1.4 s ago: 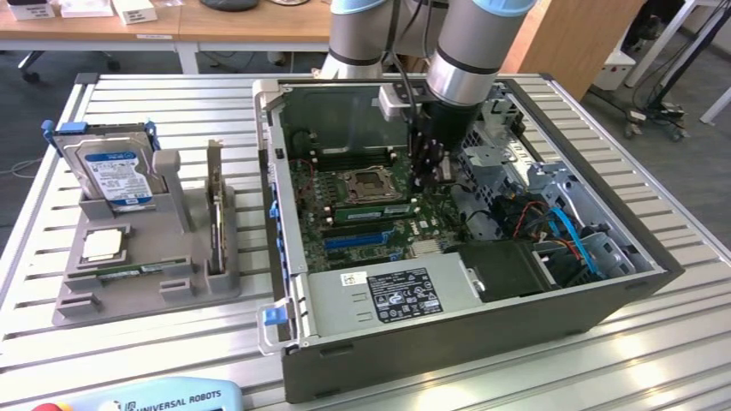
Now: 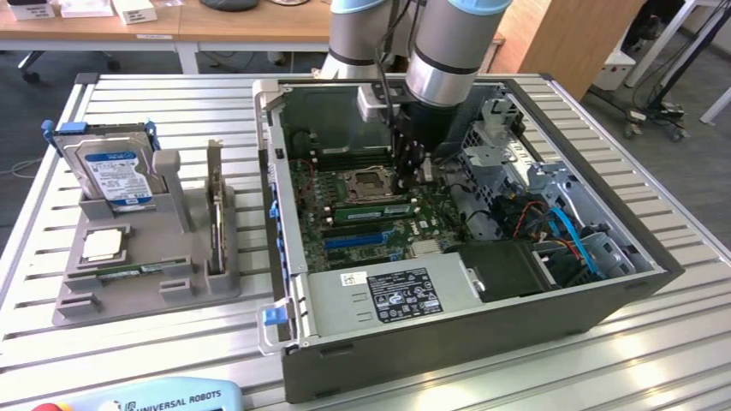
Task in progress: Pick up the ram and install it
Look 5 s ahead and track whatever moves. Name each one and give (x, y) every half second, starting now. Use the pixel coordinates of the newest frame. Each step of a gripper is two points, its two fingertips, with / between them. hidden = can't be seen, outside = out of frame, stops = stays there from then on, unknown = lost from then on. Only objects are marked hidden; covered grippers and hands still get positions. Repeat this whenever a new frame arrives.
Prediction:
gripper: (399, 192)/(399, 192) (393, 192)/(393, 192) (386, 193)/(386, 193) (379, 194)/(379, 194) (372, 194)/(372, 194) (366, 195)/(366, 195) stops

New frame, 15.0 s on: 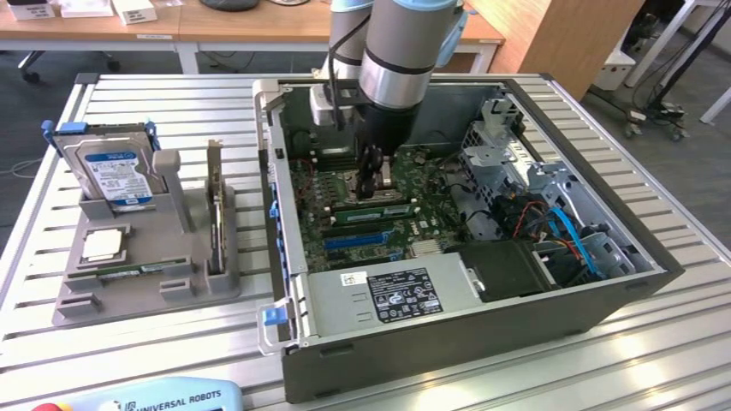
gripper: (362, 197)/(362, 198) (363, 194)/(363, 194) (364, 194)/(364, 194) (369, 194)/(369, 194) (376, 193)/(376, 193) (386, 192)/(386, 192) stops

